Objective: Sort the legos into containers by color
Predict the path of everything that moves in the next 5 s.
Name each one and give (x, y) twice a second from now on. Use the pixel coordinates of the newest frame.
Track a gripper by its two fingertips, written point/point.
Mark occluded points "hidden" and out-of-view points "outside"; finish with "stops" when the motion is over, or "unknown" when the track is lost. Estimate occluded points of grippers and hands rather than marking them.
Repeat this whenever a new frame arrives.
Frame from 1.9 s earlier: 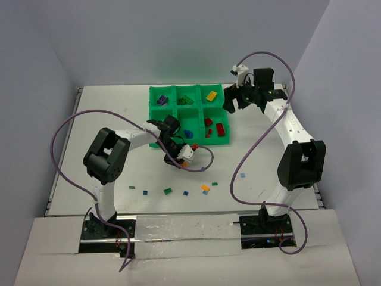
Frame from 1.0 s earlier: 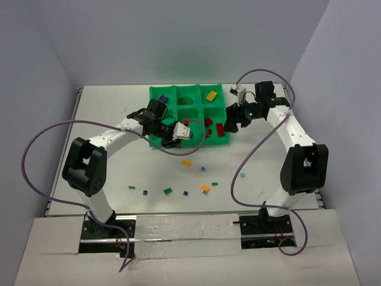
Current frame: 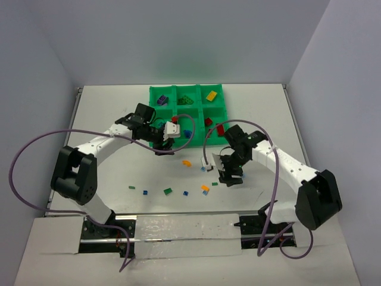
robot's left gripper: (175, 143)/(175, 154) (175, 138)/(177, 149) (173, 141)/(177, 151) (168, 154)/(172, 166) (166, 175)/(166, 192) (187, 210)/(180, 224) (213, 240)/(204, 249) (239, 248)/(230, 256) (249, 275)/(238, 283) outside outside
robot's right gripper: (227, 186)/(223, 172) (232, 203)/(222, 192) (234, 222)/(225, 215) (243, 247)/(231, 245) (214, 225)/(205, 216) (209, 174)/(209, 160) (211, 148)/(216, 138) (217, 141)/(223, 135) (224, 137)/(229, 133) (224, 142)/(229, 137) (224, 145)/(229, 140)

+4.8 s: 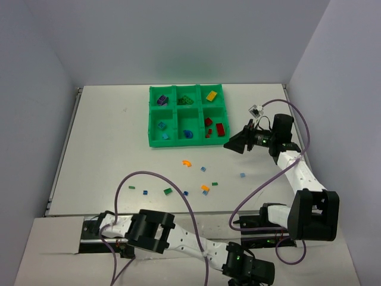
robot's left gripper: outside outside outside outside outside outside outside outside (221, 255)/(218, 258) (194, 181)/(194, 184) (190, 141)/(191, 144)
robot's right gripper: (224, 144)/(229, 139) (224, 147)/(229, 141) (224, 150)/(229, 143) (224, 151)/(229, 144) (224, 152)/(228, 146) (224, 153)/(228, 146) (224, 153)/(228, 147) (224, 148)/(228, 143) (225, 145)/(230, 139) (228, 125)/(235, 119) (226, 129)/(231, 127)

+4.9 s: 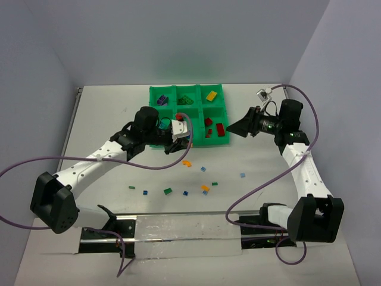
robot's left gripper: (189, 143)/(190, 147) (193, 133)/(194, 136) (199, 136)/(199, 140) (200, 136)/(201, 139) (199, 132)/(201, 142) (176, 111)/(185, 130) (153, 106)/(168, 118) (147, 108)/(163, 116) (141, 110)/(159, 117) (135, 110)/(153, 117) (128, 111)/(147, 117)
robot's right gripper: (227, 128)/(232, 126) (207, 139)/(212, 136) (200, 131)/(205, 131) (198, 136)/(201, 134) (198, 135)/(198, 135) (206, 96)/(206, 95) (211, 83)/(212, 83) (208, 89)/(214, 88) (209, 104)/(214, 102) (193, 154)/(196, 148) (187, 166)/(190, 159)

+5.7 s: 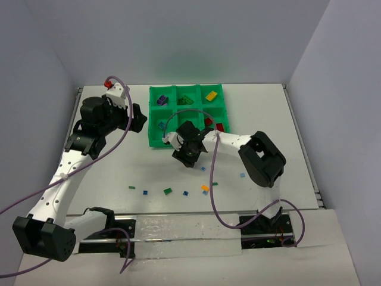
curved orange lego: hidden (184, 167) (187, 135) hidden hidden hidden hidden hidden hidden hidden hidden
robot's left gripper: (127, 111)/(146, 117) (127, 111)/(146, 117) (129, 112)/(147, 117) (132, 106)/(150, 112) (132, 106)/(150, 111) (133, 106)/(150, 111) (132, 115)/(149, 121) (132, 121)/(149, 128) (130, 125)/(147, 131) stops
robot's right gripper: (186, 167)/(189, 159) (183, 168)/(184, 165) (189, 134)/(190, 131) (213, 91)/(215, 90) (210, 95)/(214, 92) (212, 104)/(217, 100) (210, 191)/(209, 182) (203, 199)/(199, 192) (201, 192)/(201, 185) (200, 184)/(202, 178) (200, 191)/(203, 183)

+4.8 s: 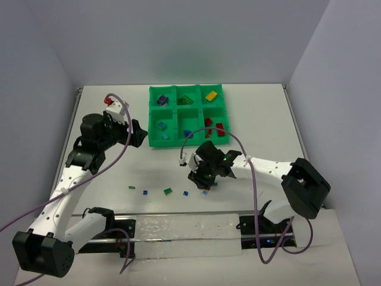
orange lego brick: (205, 188) (210, 188) hidden hidden hidden hidden hidden hidden (207, 102) stops
small light blue lego: (205, 192) (226, 190) (233, 190) stops
robot's left gripper: (129, 125)/(147, 132) (129, 127)/(146, 133) (129, 128)/(147, 134) (130, 129)/(147, 135) (130, 128)/(147, 134) (130, 127)/(148, 133) (132, 118)/(149, 124) (130, 114)/(147, 118) (138, 119)/(151, 128) (170, 169)/(174, 184) (165, 181)/(170, 196)
robot's right gripper: (198, 188)/(201, 180) (202, 189)/(205, 183) (203, 192)/(207, 182) (206, 191)/(206, 182) (206, 188)/(206, 185) (191, 153)/(192, 150) (203, 85)/(206, 84) (203, 86)/(205, 85) (203, 97)/(212, 92) (217, 88)/(233, 82) (228, 102)/(246, 95)

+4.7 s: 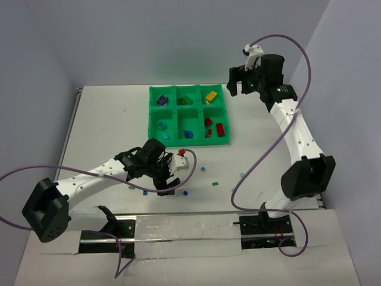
robot's left gripper: (171, 176)/(175, 193) (163, 183)/(168, 197) (166, 190)/(168, 196) (171, 177)/(172, 180) (180, 90)/(182, 92) (186, 96)/(188, 97) (182, 91)/(190, 95) (138, 81)/(149, 84) (120, 101)/(131, 102) (118, 101)/(130, 103) (113, 113)/(124, 118)
robot's right gripper: (227, 87)/(245, 80) (229, 103)/(246, 96) (230, 103)/(247, 96) (236, 144)/(246, 129) (236, 163)/(243, 148) (236, 165)/(241, 150) (229, 170)/(231, 155) (216, 180)/(214, 169) (215, 187)/(213, 179) (213, 186)/(213, 183) (204, 167)/(204, 166)

